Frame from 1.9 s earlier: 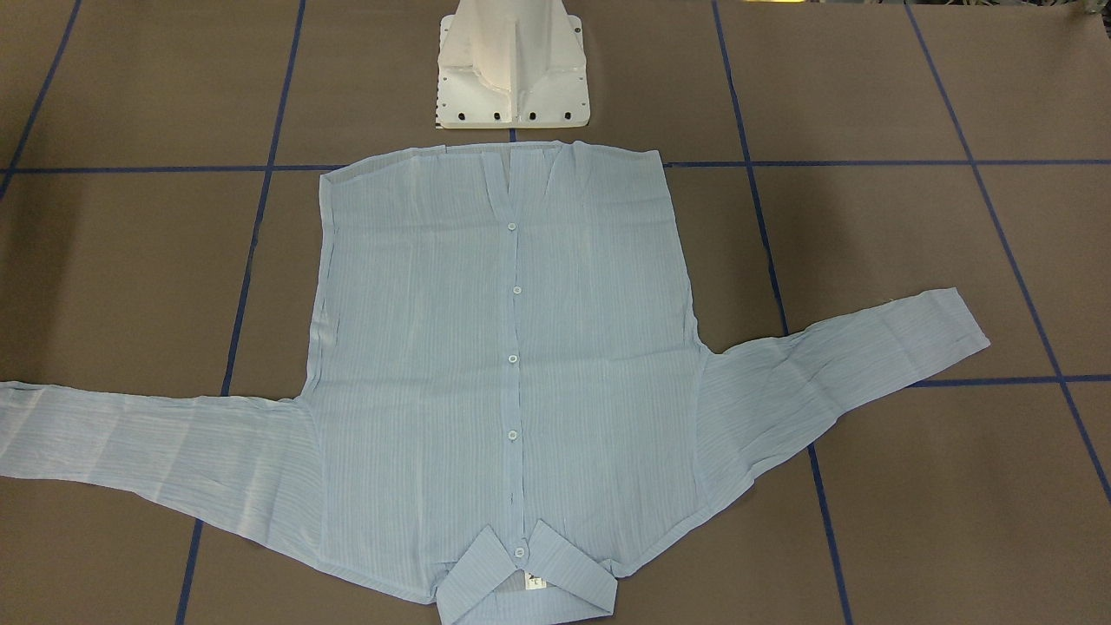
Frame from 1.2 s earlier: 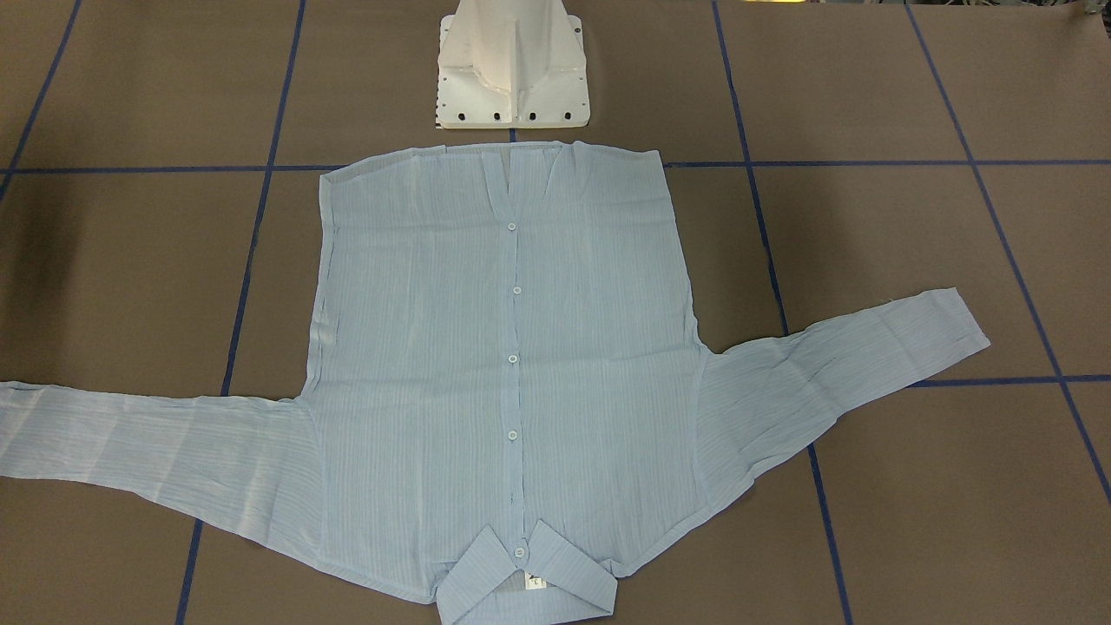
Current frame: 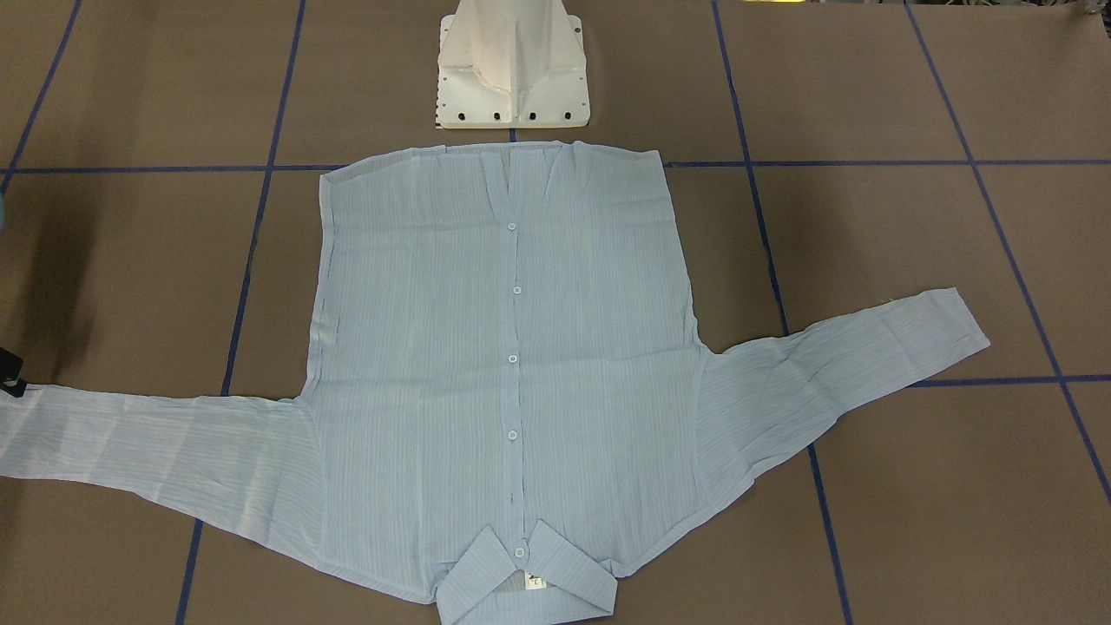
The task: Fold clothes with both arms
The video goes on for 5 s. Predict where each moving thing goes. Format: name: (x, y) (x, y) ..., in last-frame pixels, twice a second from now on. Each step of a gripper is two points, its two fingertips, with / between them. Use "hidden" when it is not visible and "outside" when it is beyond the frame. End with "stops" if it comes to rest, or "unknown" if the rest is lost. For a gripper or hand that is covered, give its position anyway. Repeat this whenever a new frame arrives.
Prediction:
robot's right gripper: (19, 394)/outside (9, 402)/outside (11, 399)/outside (15, 400)/outside (8, 404)/outside outside outside outside stops

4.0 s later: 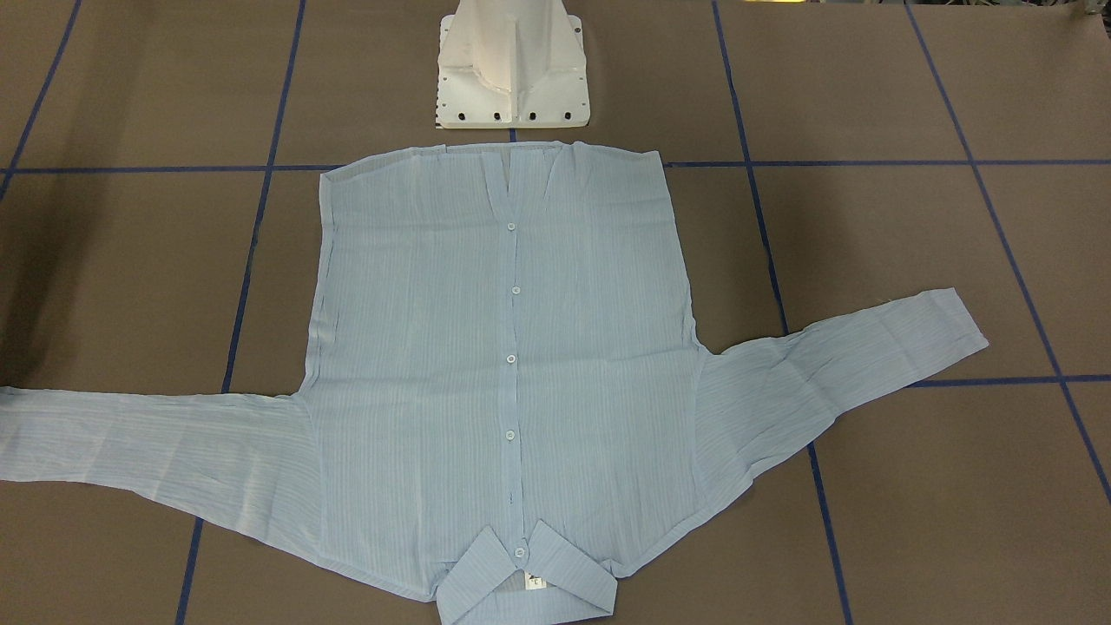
light blue button-up shirt: (495, 380) (494, 380) (494, 380) (493, 380) (495, 380) (503, 379) (522, 377) (540, 375) stops
robot's right gripper: outside outside outside outside outside (154, 419)/(152, 420) (400, 421)/(398, 422) (531, 425)/(528, 426) (589, 420)/(587, 420) (628, 399)/(624, 400) (678, 371)/(626, 391)

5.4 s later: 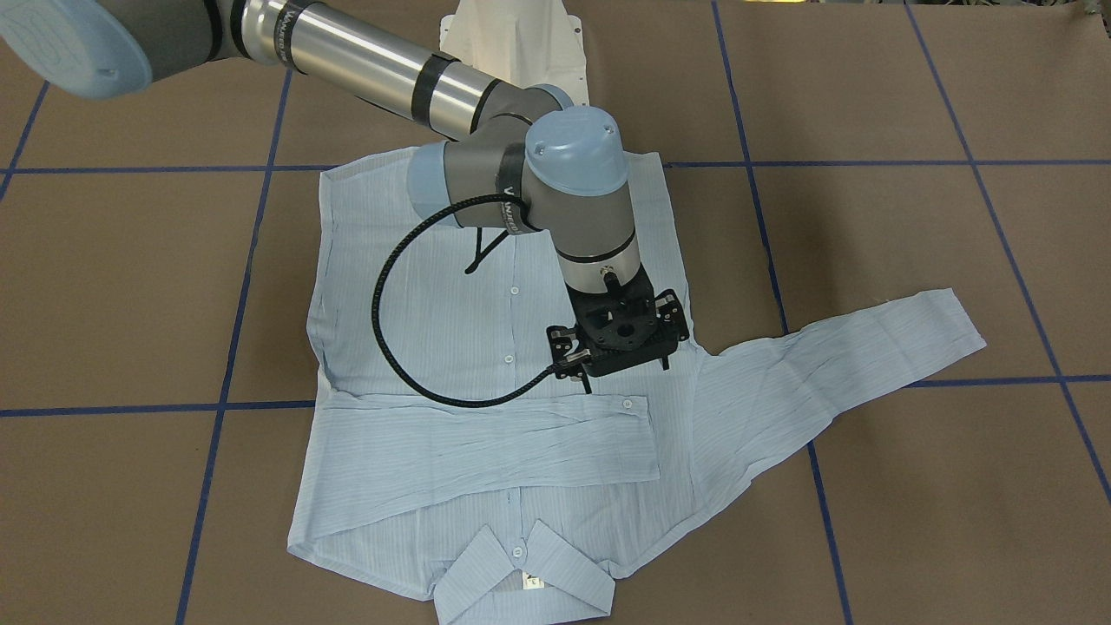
robot's left gripper: outside (1095, 314)/(1043, 315) (1032, 297)/(988, 306) (1004, 304)/(963, 314) (986, 303)/(953, 311) (979, 301)/(945, 310) (972, 302)/(942, 309) (964, 301)/(937, 308) (960, 303)/(938, 308) (953, 304)/(948, 306) (947, 303)/(945, 303)
robot's right gripper: (661, 367)/(592, 389) (526, 365)/(449, 377) (392, 346)/(313, 360) (370, 337)/(290, 351) stops

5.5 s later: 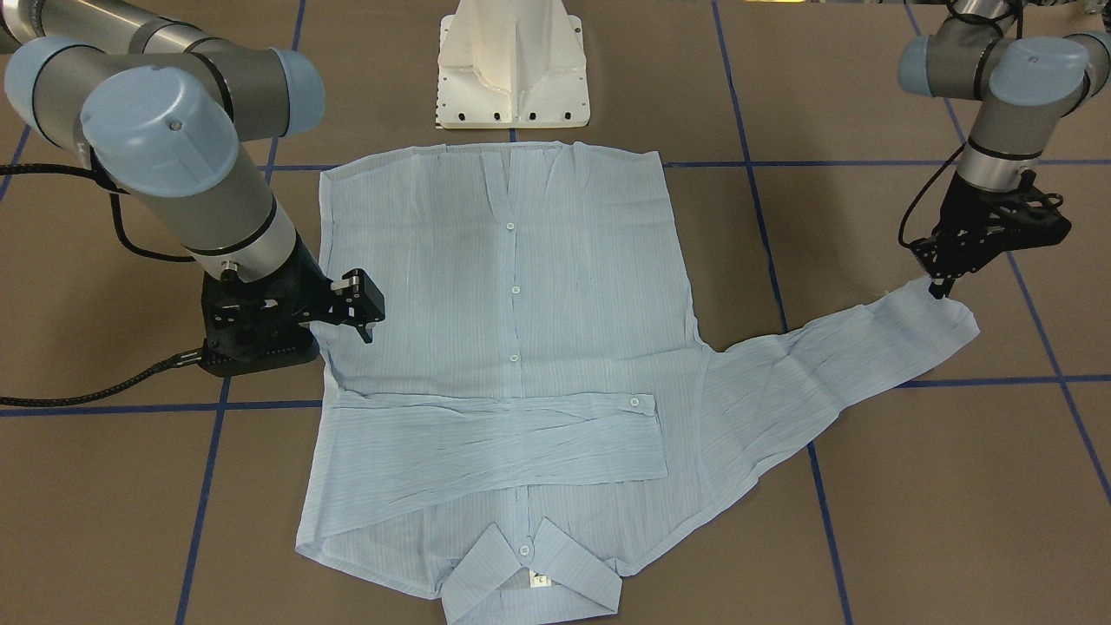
light blue button-up shirt: (550, 371) (535, 372) (519, 373) stops
robot's left gripper: (904, 309)/(903, 309) (760, 358)/(759, 358) (539, 403)/(538, 404) (473, 381)/(472, 381) (454, 386)/(453, 387) (395, 340)/(370, 340) (451, 337)/(389, 332) (561, 310)/(502, 303) (667, 258)/(608, 249) (720, 232)/(662, 225) (722, 229)/(664, 221)
robot's right gripper: (352, 336)/(273, 349) (309, 335)/(230, 348) (291, 335)/(212, 349) (285, 337)/(206, 350) (285, 338)/(206, 350) (269, 339)/(189, 350) (232, 320)/(152, 331) (262, 290)/(188, 300) (327, 249)/(262, 256) (343, 210)/(284, 215) (345, 182)/(291, 186)

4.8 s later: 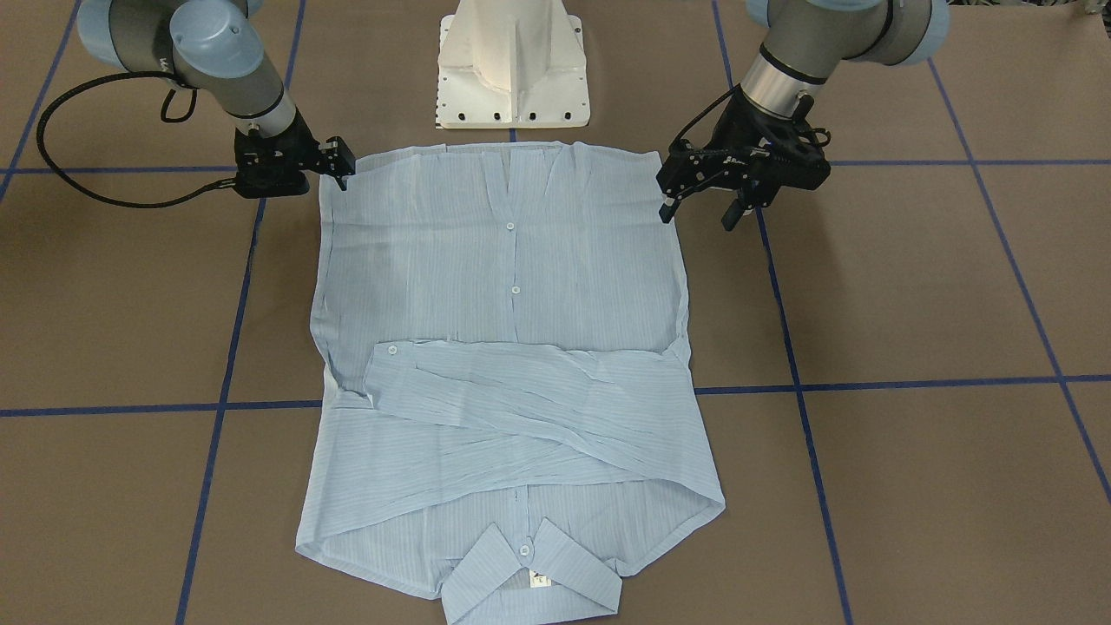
robot's left gripper: (722, 229)/(664, 222) (722, 228)/(665, 221) (721, 229)/(664, 221) (721, 229)/(663, 221) (721, 229)/(663, 221) (720, 229)/(663, 222) (720, 230)/(663, 222) (722, 230)/(664, 222) (722, 230)/(665, 223) (726, 231)/(668, 224) (741, 207)/(688, 207)
robot's right gripper: (343, 189)/(286, 193) (351, 175)/(299, 179) (348, 176)/(305, 179) (343, 177)/(313, 179) (345, 176)/(314, 178) (342, 179)/(311, 181) (338, 184)/(307, 186) (336, 185)/(311, 186) (330, 185)/(319, 185) stops

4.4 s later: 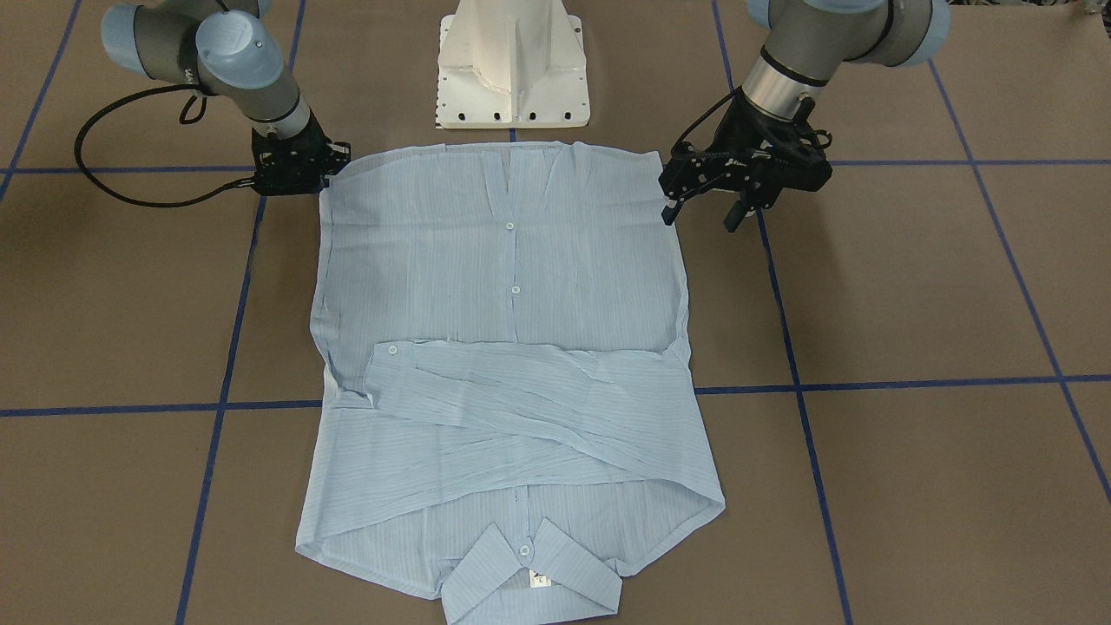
robot's left gripper: (724, 230)/(667, 223) (744, 216)/(690, 215) (698, 168)/(651, 174) (666, 166)/(623, 175) (662, 168)/(624, 177) (667, 171)/(632, 179) (668, 172)/(638, 179) (665, 173)/(641, 179) (659, 175)/(645, 178) (651, 174)/(651, 174) (652, 163)/(652, 163)

